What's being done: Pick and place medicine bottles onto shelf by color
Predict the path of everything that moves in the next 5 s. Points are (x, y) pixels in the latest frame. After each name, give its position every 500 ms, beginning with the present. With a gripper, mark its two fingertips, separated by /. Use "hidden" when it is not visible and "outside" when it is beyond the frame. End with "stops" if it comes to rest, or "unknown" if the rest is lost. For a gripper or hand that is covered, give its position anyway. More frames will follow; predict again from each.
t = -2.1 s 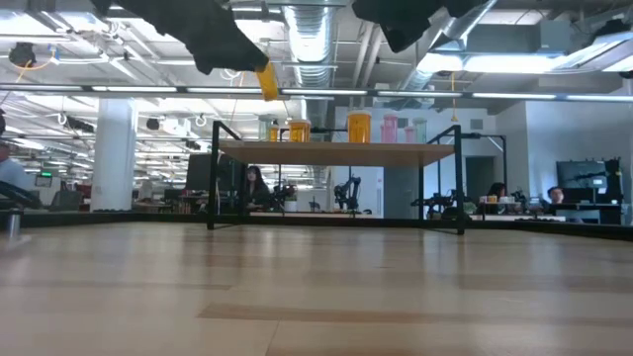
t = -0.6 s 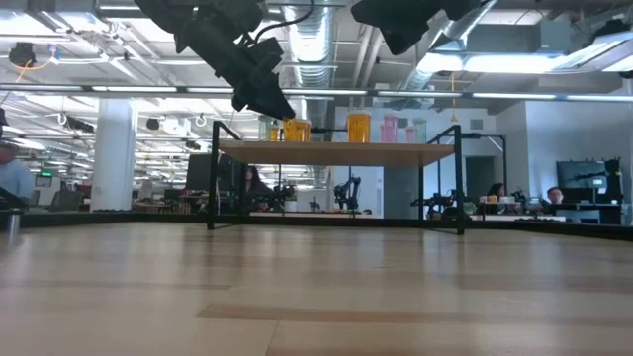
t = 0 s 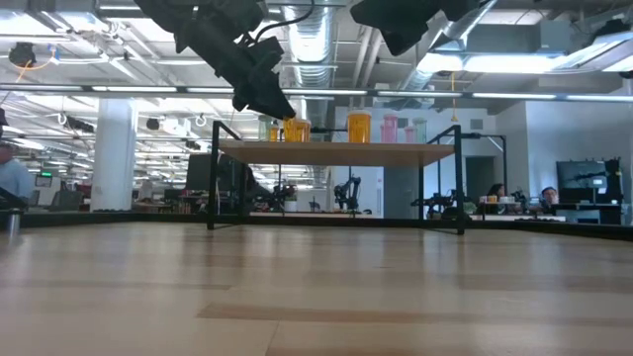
robot's left gripper: (287, 119)/(291, 116) (286, 119)/(291, 116) (286, 118)/(292, 114) (291, 107)/(298, 102) (284, 80)/(290, 74) (245, 21)/(245, 7) (205, 34)/(191, 12) (136, 49)/(108, 19) (34, 57)/outside outside (15, 19)/outside
robot's right gripper: outside/(356, 18) outside/(356, 18) outside/(356, 18) outside/(357, 18) outside/(358, 19) outside/(359, 17) outside/(358, 16) outside/(358, 16) outside/(358, 16) outside/(360, 20) outside

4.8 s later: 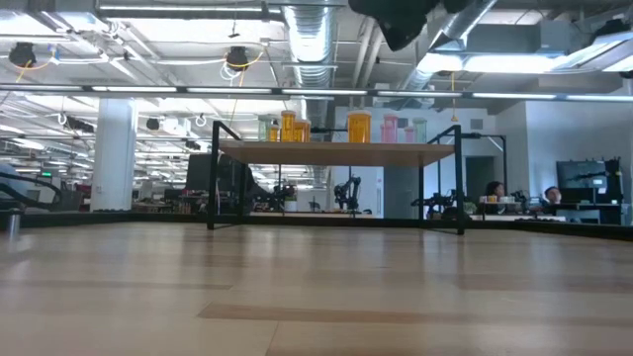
robot's left gripper: outside (15, 57)/outside (115, 66)/(103, 49) (145, 68)/(137, 53) (153, 50)/(138, 29) (97, 39)/outside outside outside outside outside outside
robot's right gripper: outside/(354, 6) outside outside outside outside outside outside outside stops

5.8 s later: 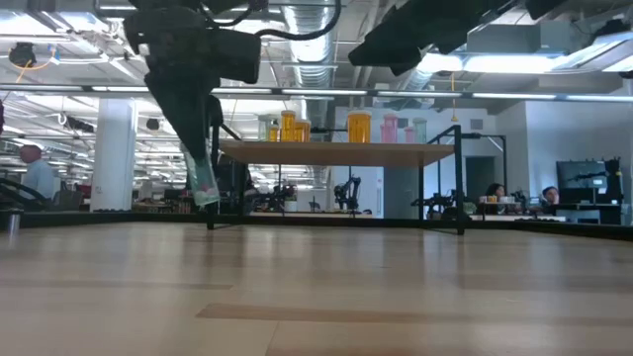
green medicine bottle: (200, 173) (221, 191) (221, 211) stops
robot's left gripper: (203, 164)/(200, 158) (225, 184)/(221, 182) (224, 206)/(218, 205) (238, 178)/(231, 177) (246, 94)/(242, 79) (212, 132)/(210, 120) (201, 199)/(202, 198) (212, 217)/(219, 220) (224, 213)/(229, 214) (223, 213)/(229, 214) (219, 219)/(224, 220)
robot's right gripper: (368, 44)/(353, 61) (388, 45)/(370, 63) (422, 4)/(403, 24) (424, 6)/(405, 26) outside/(406, 19) outside/(400, 19) outside/(398, 12) outside/(400, 10) stops

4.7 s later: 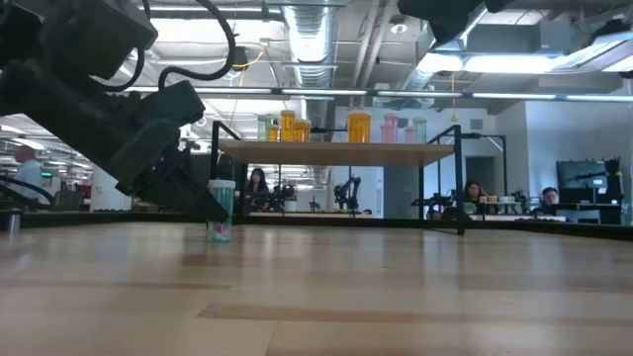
green medicine bottle: (221, 211) (221, 211) (220, 211) (223, 208) (232, 200) (269, 161) (307, 121) (320, 109) (322, 107) stops
robot's left gripper: (220, 218)/(225, 219) (218, 219)/(224, 221) (216, 222)/(221, 224) (218, 221)/(221, 222) (232, 209)/(234, 208) (266, 173)/(269, 171) (314, 127)/(317, 123) (321, 119)/(325, 113) (322, 118)/(325, 112) (323, 116)/(327, 110) (316, 117)/(323, 106)
robot's right gripper: outside/(401, 9) outside/(402, 9) outside/(402, 9) outside/(402, 9) outside/(396, 13) outside/(382, 27) (342, 48)/(336, 75) (321, 63)/(315, 92) (317, 68)/(313, 93) (318, 74)/(315, 87) (319, 78)/(317, 90)

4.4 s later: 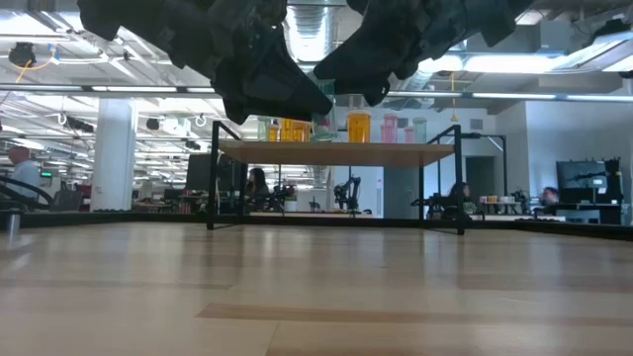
green medicine bottle: (322, 107) (325, 109) (325, 88) (324, 78) (318, 110) (318, 126) stops
robot's left gripper: (323, 116)/(327, 110) (321, 116)/(328, 106) (267, 86)/(276, 77) (254, 62)/(262, 47) (253, 60)/(260, 45) (254, 58)/(261, 43) (254, 59)/(261, 43) (254, 59)/(261, 43) (254, 59)/(261, 43) (240, 6)/outside outside
robot's right gripper: (317, 74)/(315, 87) (320, 79)/(317, 91) (326, 50)/(325, 61) (319, 57)/(323, 64) (312, 98)/(318, 103) (312, 108)/(318, 113) (312, 108)/(319, 114) (315, 101)/(322, 107) (327, 72)/(334, 81) (369, 14)/(370, 23) (431, 2)/(427, 11)

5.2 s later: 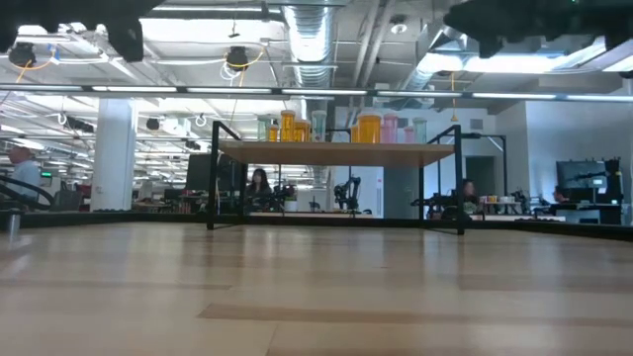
robot's left gripper: outside (158, 17)/(158, 17) (153, 23)/(153, 23) (138, 47)/(138, 47) (131, 49)/(131, 49) stops
robot's right gripper: (448, 12)/(443, 20) (476, 40)/(476, 40) (492, 67)/(492, 68) (494, 90)/(494, 90) (493, 96)/(492, 97) stops

